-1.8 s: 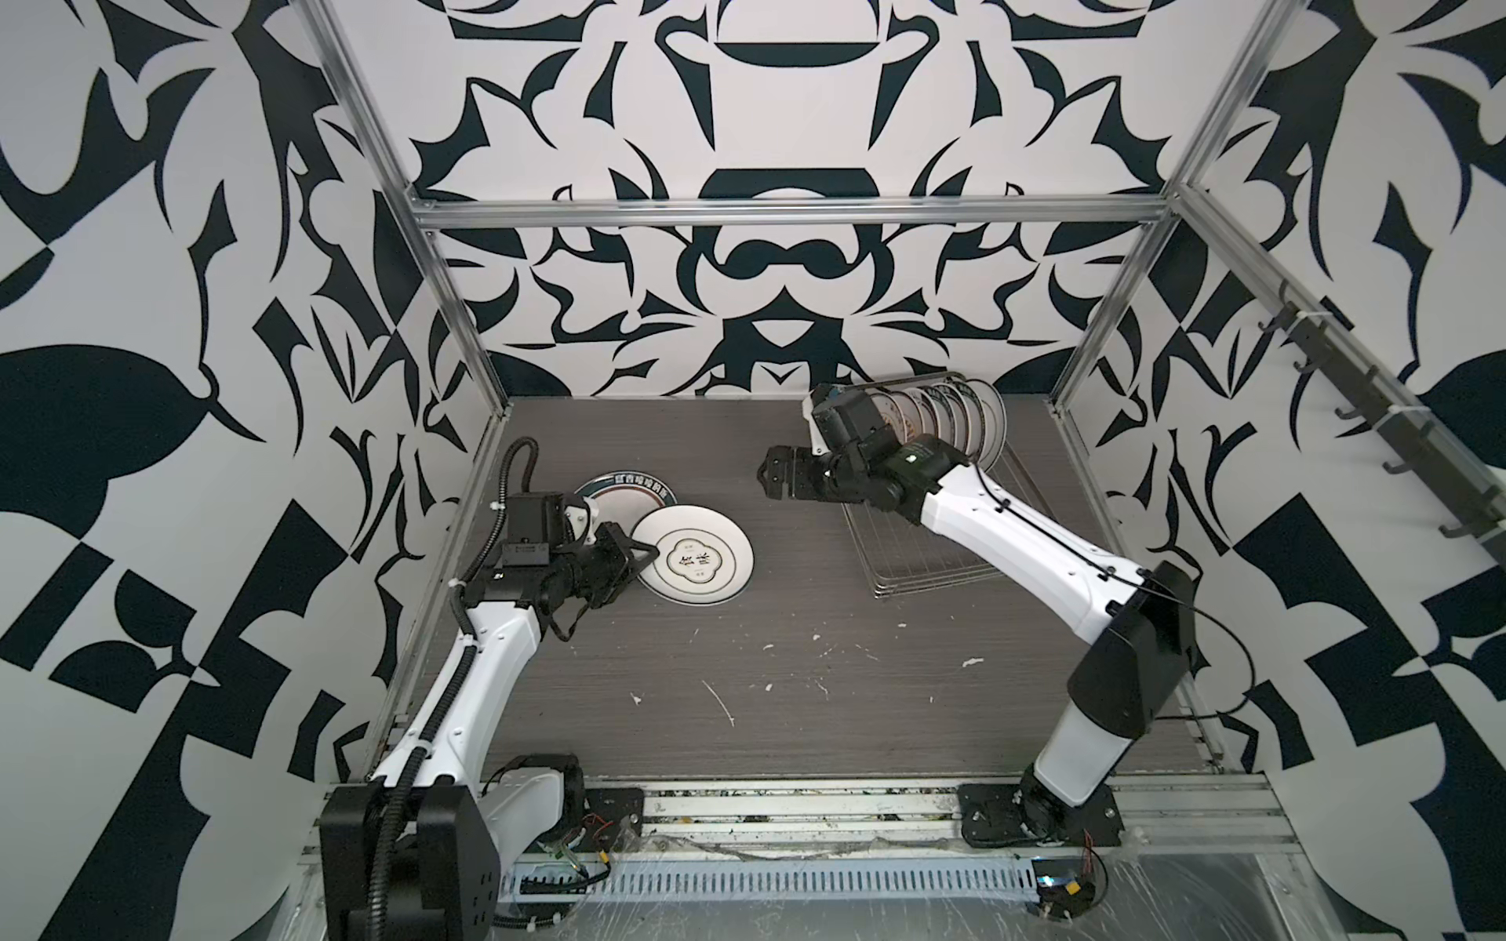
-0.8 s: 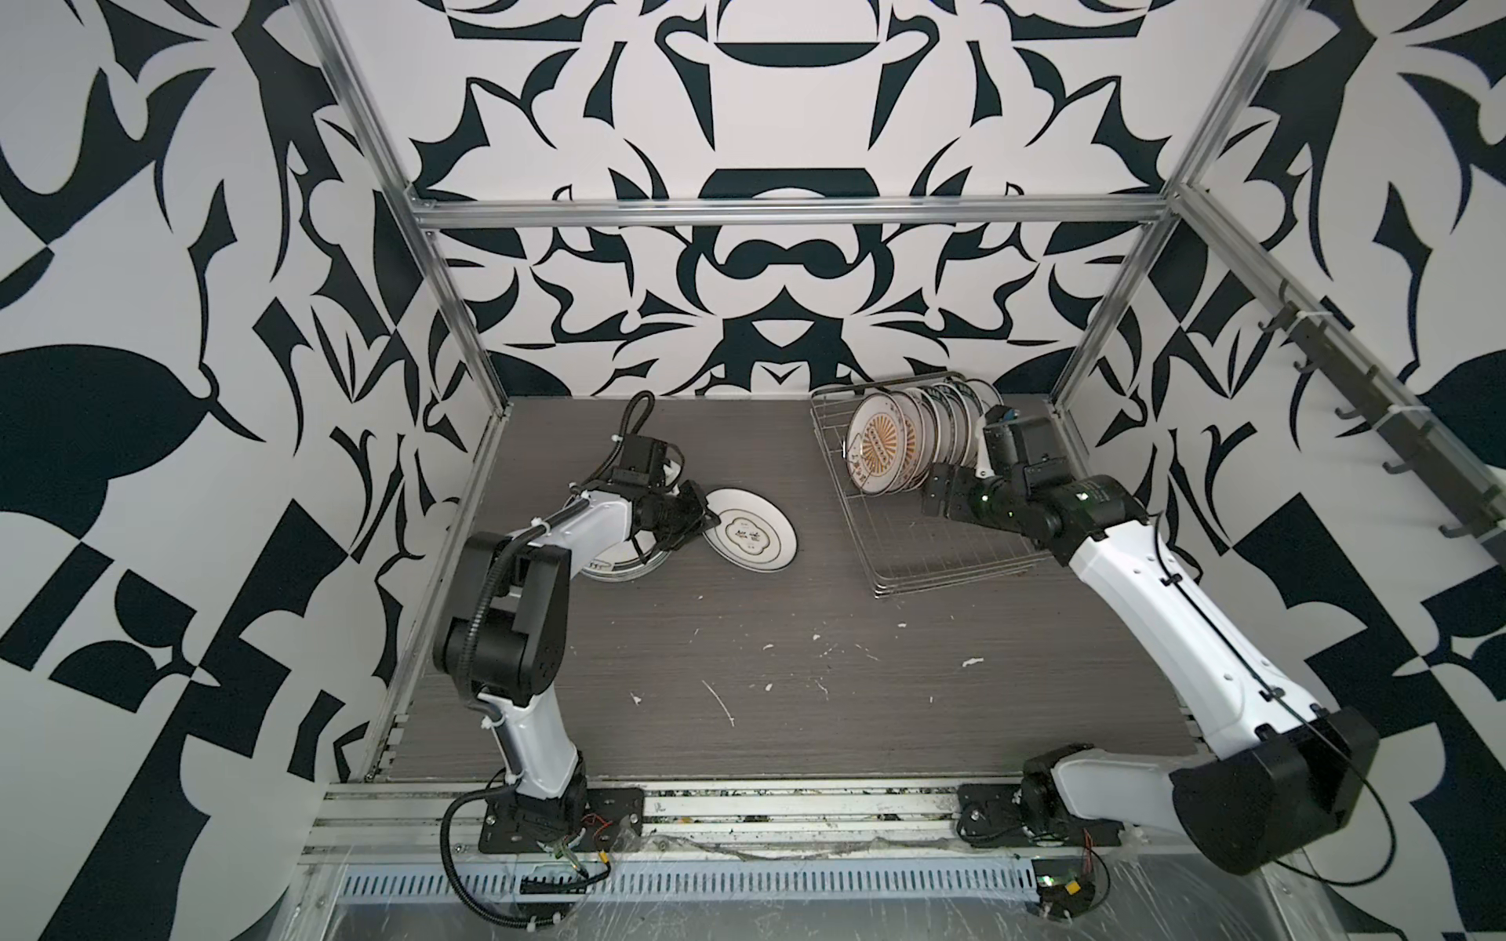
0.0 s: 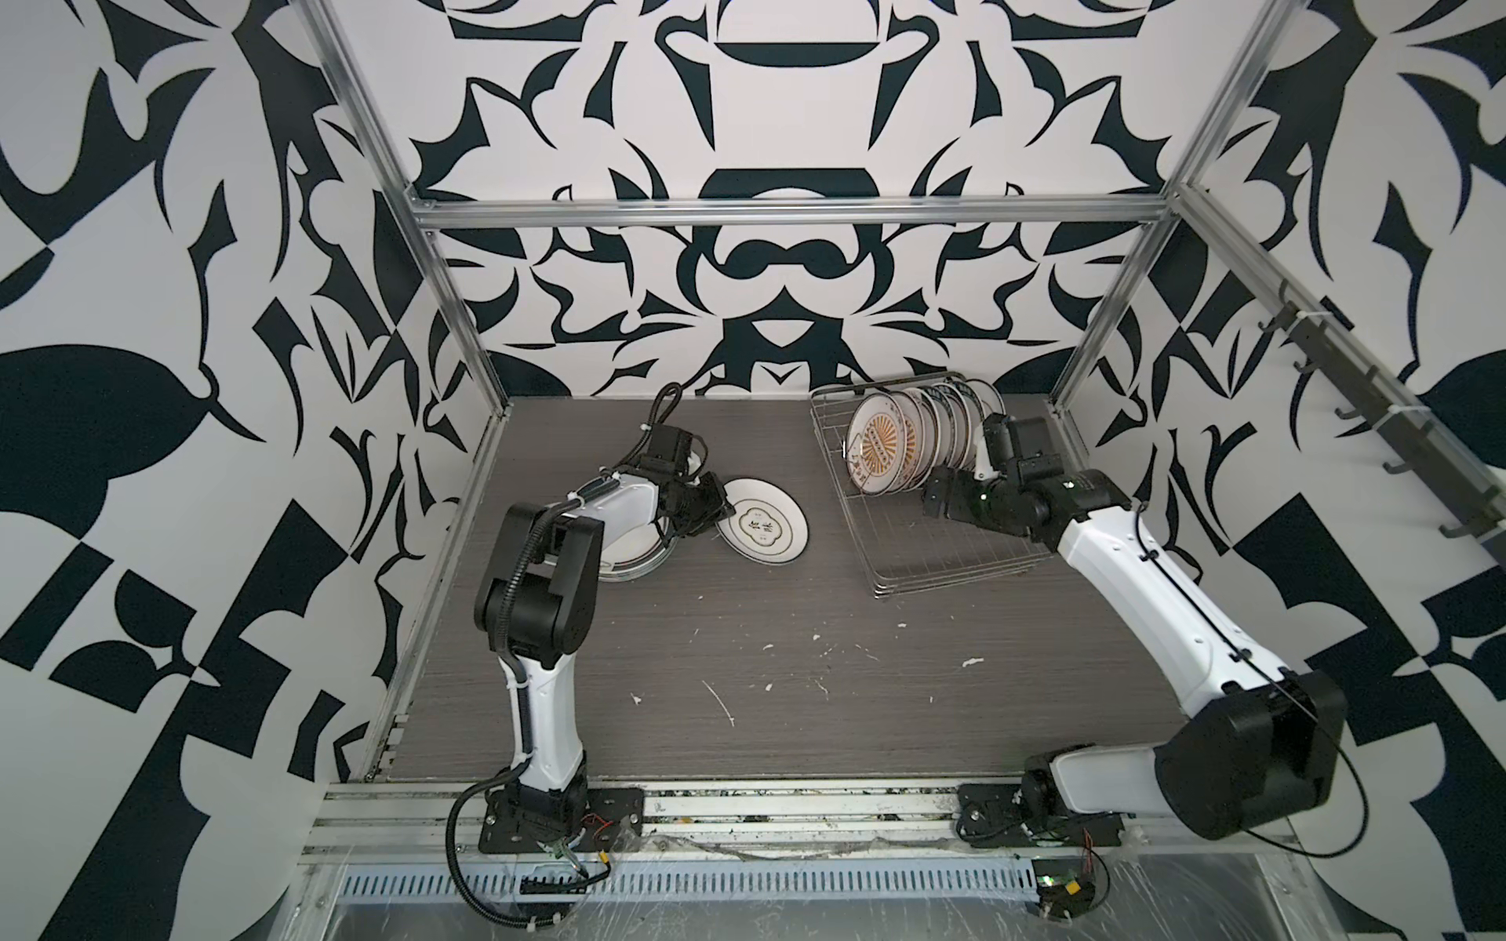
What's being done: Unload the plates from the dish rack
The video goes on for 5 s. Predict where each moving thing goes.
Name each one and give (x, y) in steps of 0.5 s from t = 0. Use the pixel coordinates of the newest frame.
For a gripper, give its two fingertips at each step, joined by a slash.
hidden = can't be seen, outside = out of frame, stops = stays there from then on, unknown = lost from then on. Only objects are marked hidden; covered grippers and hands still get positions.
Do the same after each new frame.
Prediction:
orange sunburst plate: (878, 442) (878, 442) (878, 442) (877, 442) (876, 442) (875, 442) (876, 442) (884, 431) (921, 416) (880, 475) (794, 511)
robot's left gripper: (728, 515)/(735, 510) (720, 525)/(736, 514) (711, 532)/(735, 516) (693, 541)/(725, 521) (640, 561)/(685, 536) (620, 579)/(673, 548) (606, 585)/(657, 548) (604, 594)/(655, 558) (619, 579)/(670, 549) (650, 557)/(696, 532) (669, 555)/(710, 533)
robot's right gripper: (923, 495)/(984, 509) (921, 489)/(980, 503) (912, 481)/(971, 491) (894, 449)/(949, 455) (875, 439)/(917, 442) (875, 445)/(896, 445) (880, 443)/(886, 443) (893, 433)/(899, 432) (943, 427)/(950, 427) (904, 512)/(908, 516) (798, 523)/(800, 527)

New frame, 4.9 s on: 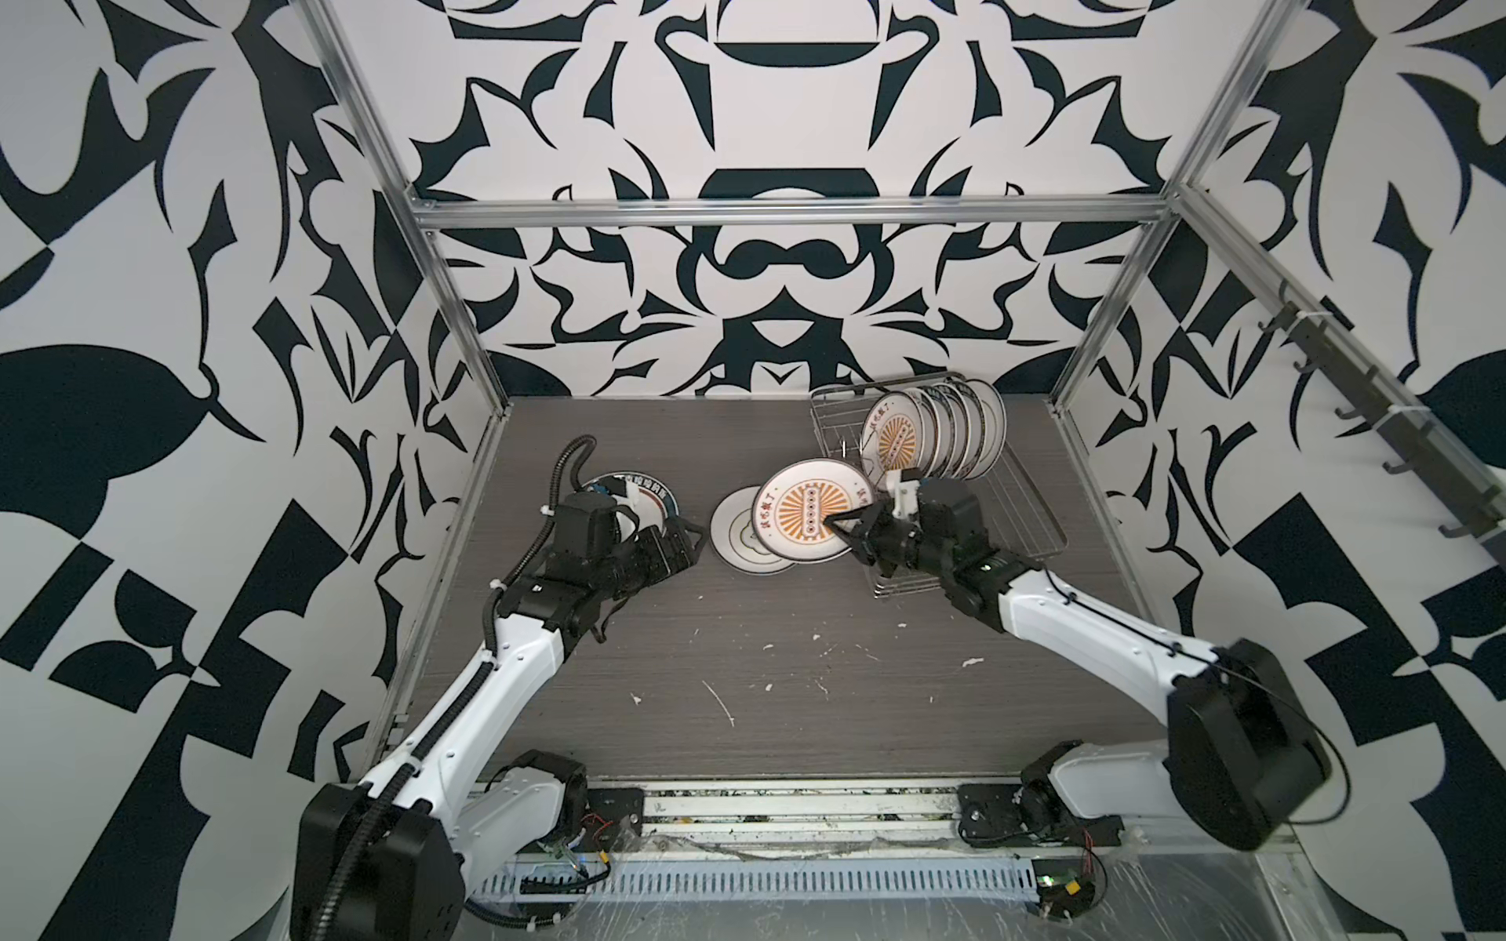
orange sunburst plate: (812, 510) (744, 514) (698, 514) (682, 517) (650, 506) (653, 513) (687, 521) (716, 527) (730, 525) (741, 523) (749, 524)
robot's left gripper: (665, 556)/(707, 534) (672, 544)/(704, 523) (675, 533)/(682, 525) (659, 536)/(661, 534) (622, 521)/(625, 518) (628, 539)/(631, 536) (676, 540)/(679, 537) (693, 538)/(696, 536) (705, 536)/(710, 532) (711, 536)/(722, 527) (714, 538)/(729, 526)
robot's right gripper: (825, 521)/(828, 525) (745, 521)/(747, 525) (712, 521)/(714, 525) (694, 513)/(712, 533) (751, 475)/(795, 484) (838, 481)/(897, 490) (872, 484)/(930, 496) (878, 489)/(935, 503) (881, 490)/(938, 504) (884, 494)/(941, 509) (894, 491)/(950, 506)

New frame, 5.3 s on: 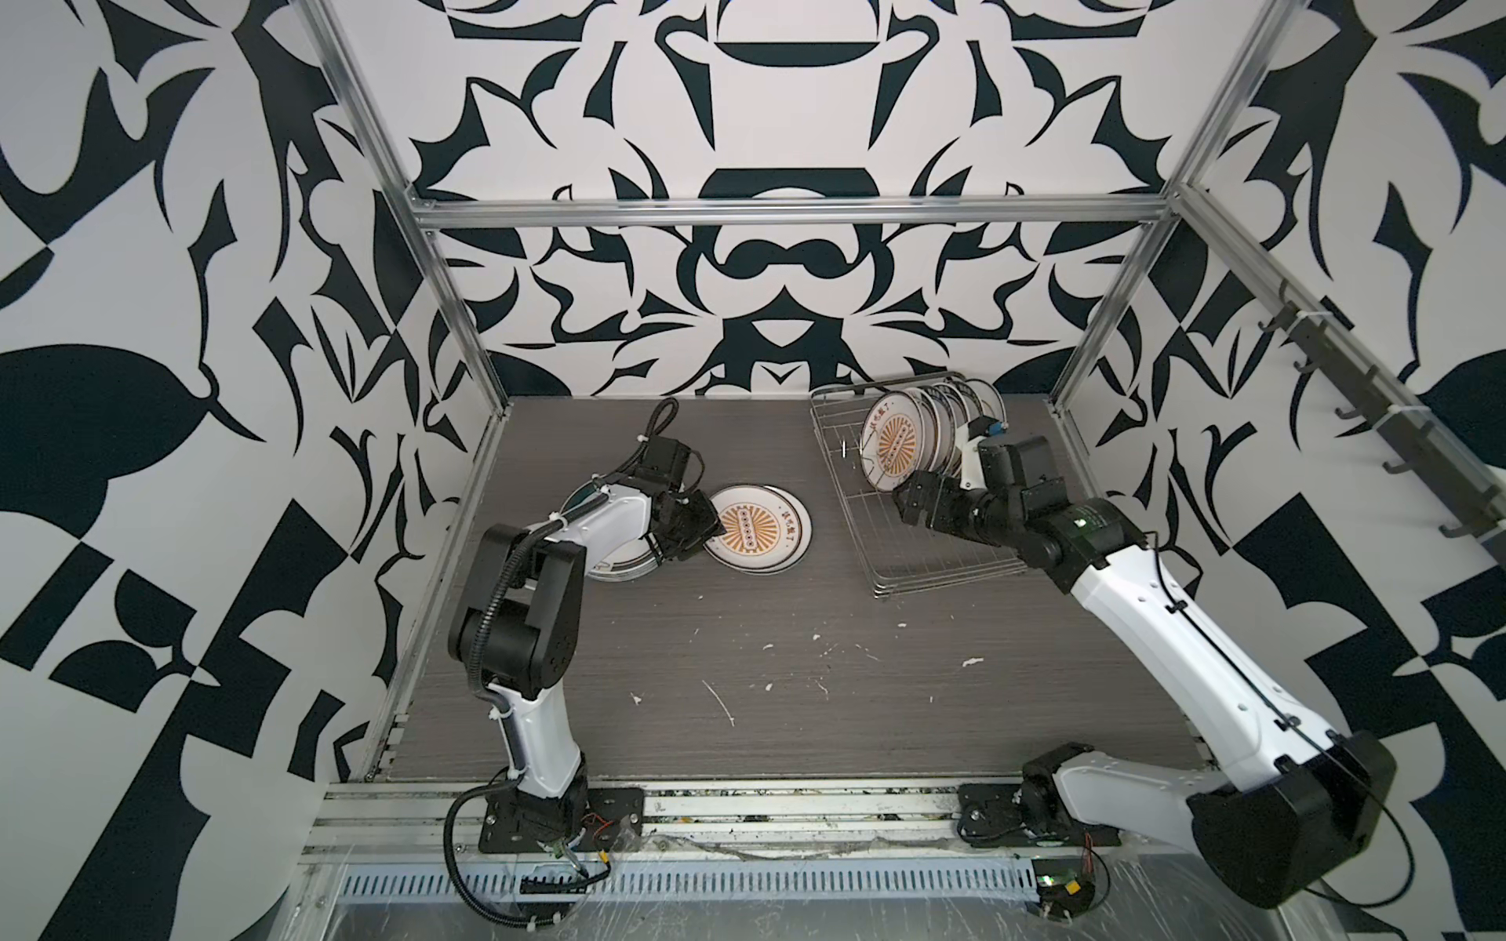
orange sunburst plate: (892, 440) (892, 440) (892, 440) (892, 440) (892, 440) (890, 440) (887, 440) (912, 393) (865, 447) (777, 498) (736, 502)
robot's left gripper: (707, 546)/(726, 531) (709, 547)/(735, 529) (683, 551)/(718, 529) (588, 533)/(649, 501) (570, 566)/(633, 534) (562, 580)/(624, 544) (552, 589)/(614, 550) (548, 595)/(610, 555) (619, 552)/(672, 519) (678, 534)/(720, 503) (699, 521)/(714, 509)
robot's right gripper: (895, 494)/(952, 510) (900, 498)/(958, 514) (902, 482)/(963, 493) (885, 446)/(942, 449) (879, 439)/(927, 440) (881, 441)/(913, 440) (892, 438)/(898, 438) (924, 390)/(931, 390) (883, 448)/(886, 451) (782, 509)/(784, 513) (748, 512)/(750, 516)

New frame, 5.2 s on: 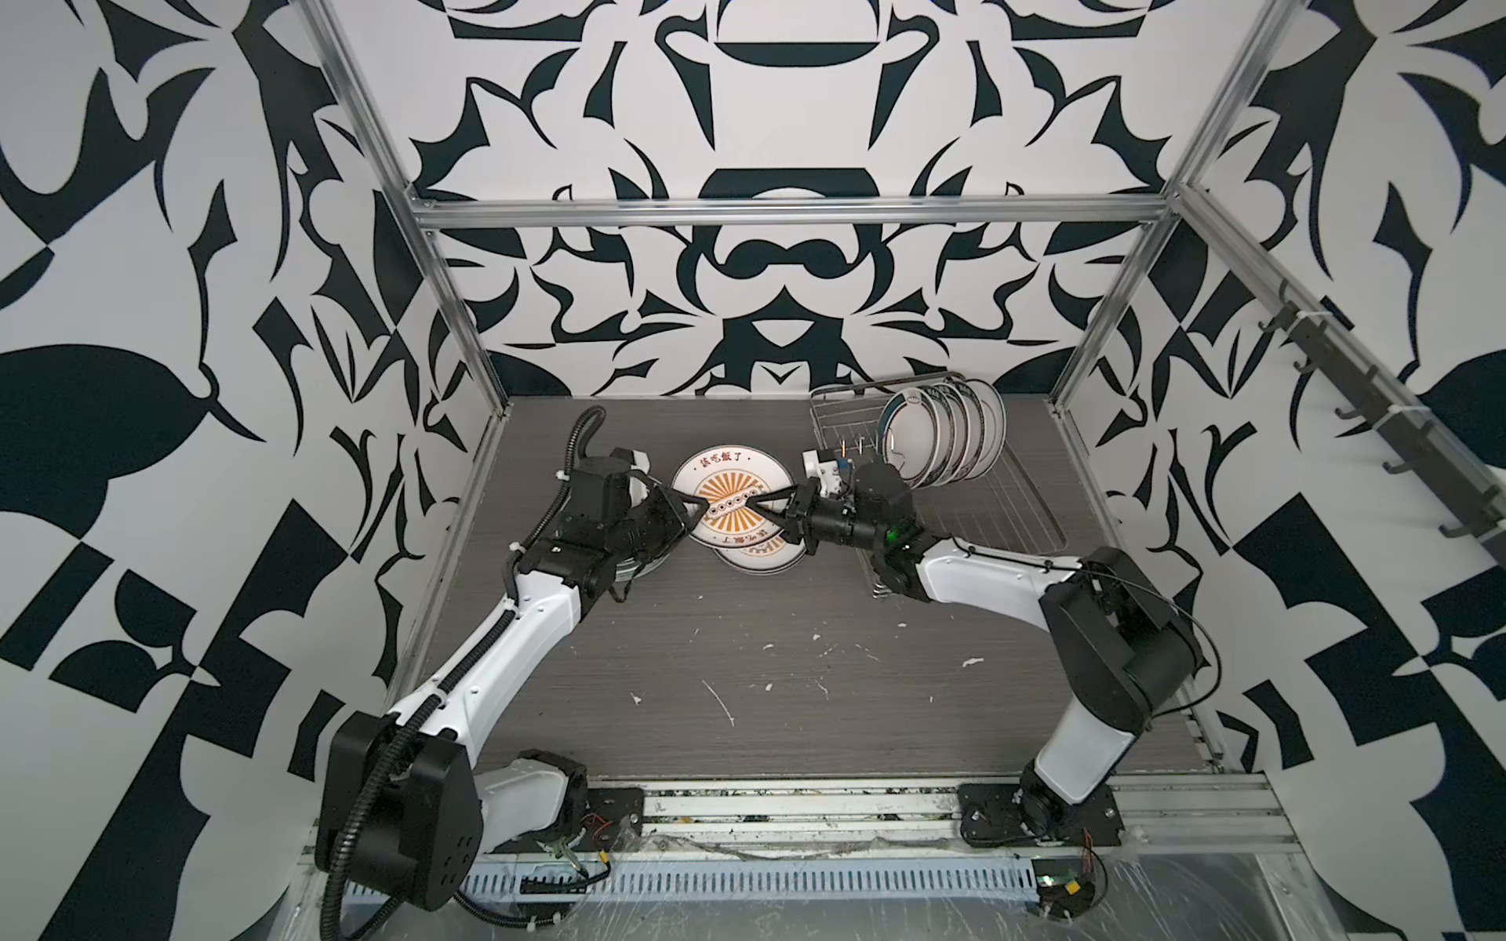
orange sunburst plate: (732, 496) (722, 500) (718, 515) (722, 526) (727, 534) (739, 537) (756, 529) stops
robot's left gripper: (702, 514)/(710, 507) (694, 510)/(696, 508) (685, 521)/(687, 519) (695, 528)/(697, 526) (697, 538)/(702, 535) (697, 555)/(713, 544) (706, 545)/(726, 531) (705, 545)/(731, 528) (707, 544)/(733, 527) (710, 542)/(738, 524) (650, 519)/(692, 499)
robot's right gripper: (745, 506)/(747, 510) (728, 489)/(748, 519) (823, 451)/(884, 455) (896, 493)/(964, 494) (901, 513)/(968, 513) (908, 523)/(974, 523) (914, 532)/(979, 533) stops

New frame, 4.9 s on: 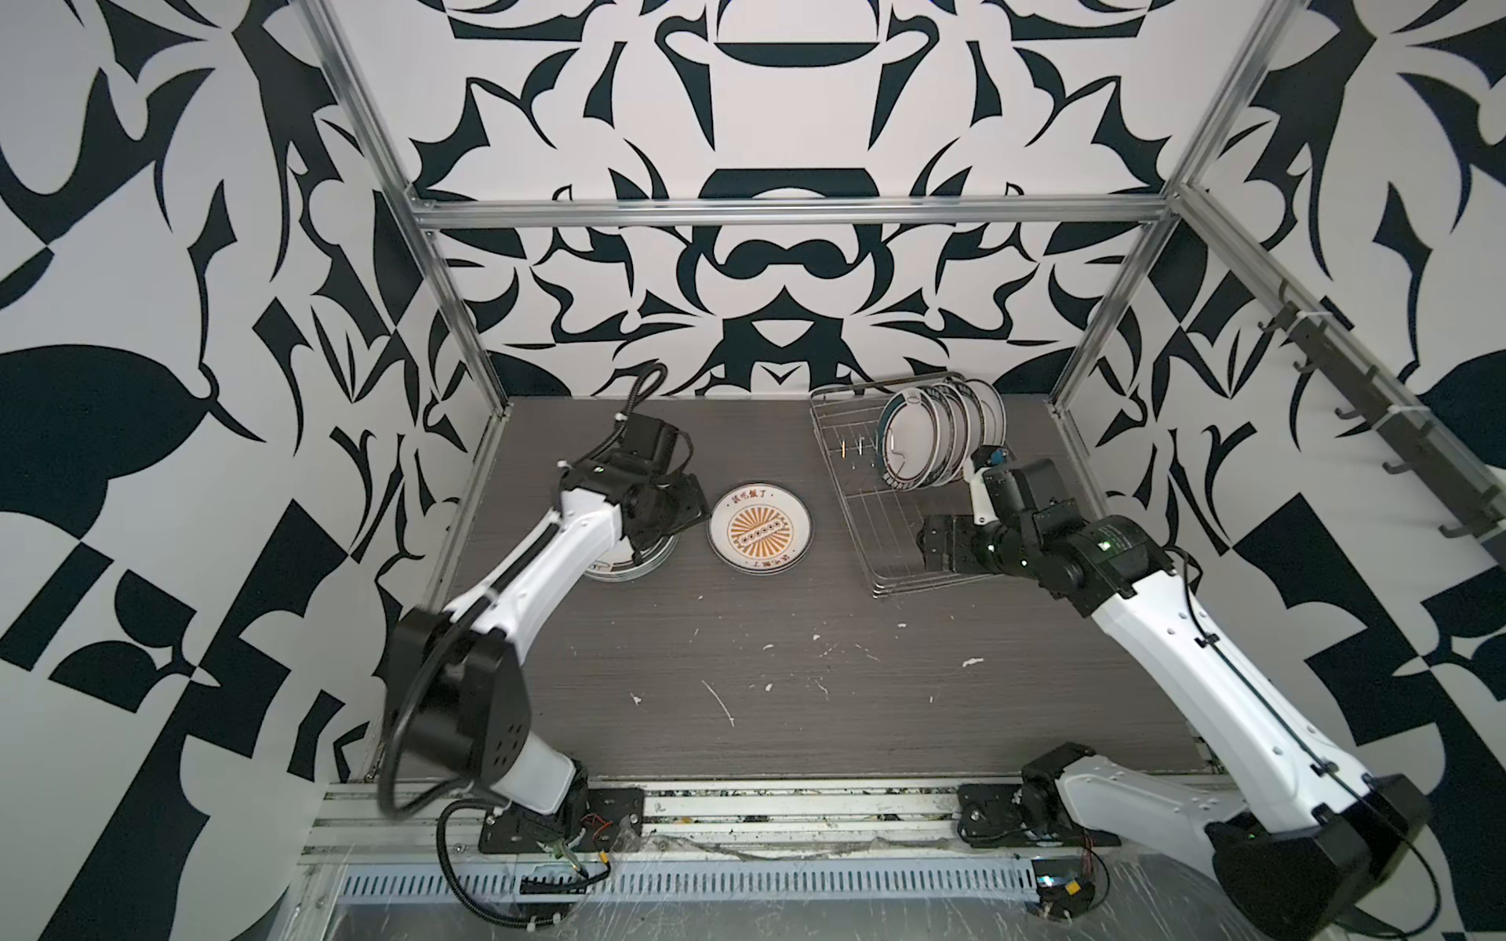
white plate with green and red rim: (908, 438) (908, 438) (908, 438) (908, 438) (908, 438) (905, 433) (904, 431) (932, 423) (927, 449) (812, 501) (770, 511)
robot's left gripper: (666, 528)/(705, 509) (570, 536)/(634, 504) (549, 571)/(614, 536) (550, 568)/(614, 532) (547, 569)/(612, 535) (553, 579)/(618, 545) (553, 582)/(616, 545) (563, 571)/(625, 537) (616, 549)/(671, 518) (662, 547)/(707, 517) (681, 551)/(715, 525)
robot's right gripper: (920, 538)/(985, 540) (916, 469)/(982, 477) (910, 439)/(966, 444) (906, 436)/(953, 441) (904, 440)/(936, 444) (915, 440)/(924, 441) (913, 434)/(919, 435) (950, 428)/(956, 428) (942, 464)/(947, 467) (833, 512)/(836, 515) (782, 522)/(784, 526)

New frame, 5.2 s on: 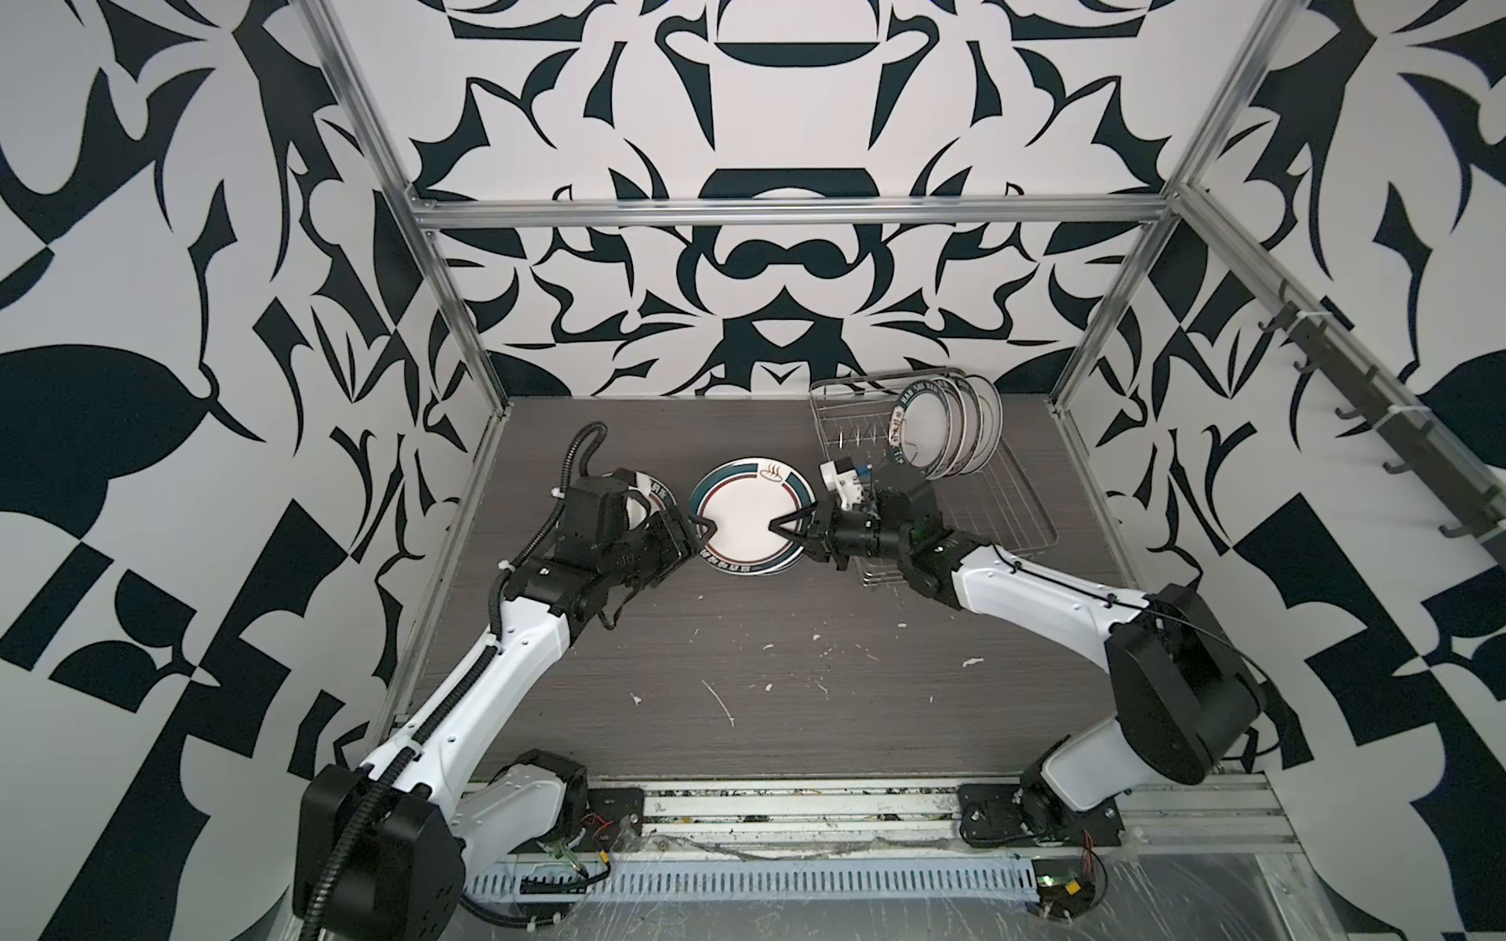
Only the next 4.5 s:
white plate with green and red rim: (753, 515) (738, 520) (727, 516) (698, 502) (706, 516) (714, 531) (726, 534) (739, 531) (753, 528) (757, 527)
robot's left gripper: (689, 547)/(715, 527) (696, 540)/(704, 533) (688, 530)/(690, 528) (650, 514)/(652, 512) (663, 525)/(665, 523) (681, 543)/(683, 541) (696, 529)/(698, 527) (696, 541)/(707, 533) (697, 540)/(717, 527) (701, 542)/(723, 529)
robot's right gripper: (770, 527)/(772, 530) (755, 531)/(758, 535) (740, 527)/(755, 544) (806, 470)/(863, 475) (901, 513)/(971, 513) (929, 523)/(1000, 524) (931, 535)/(1001, 534) stops

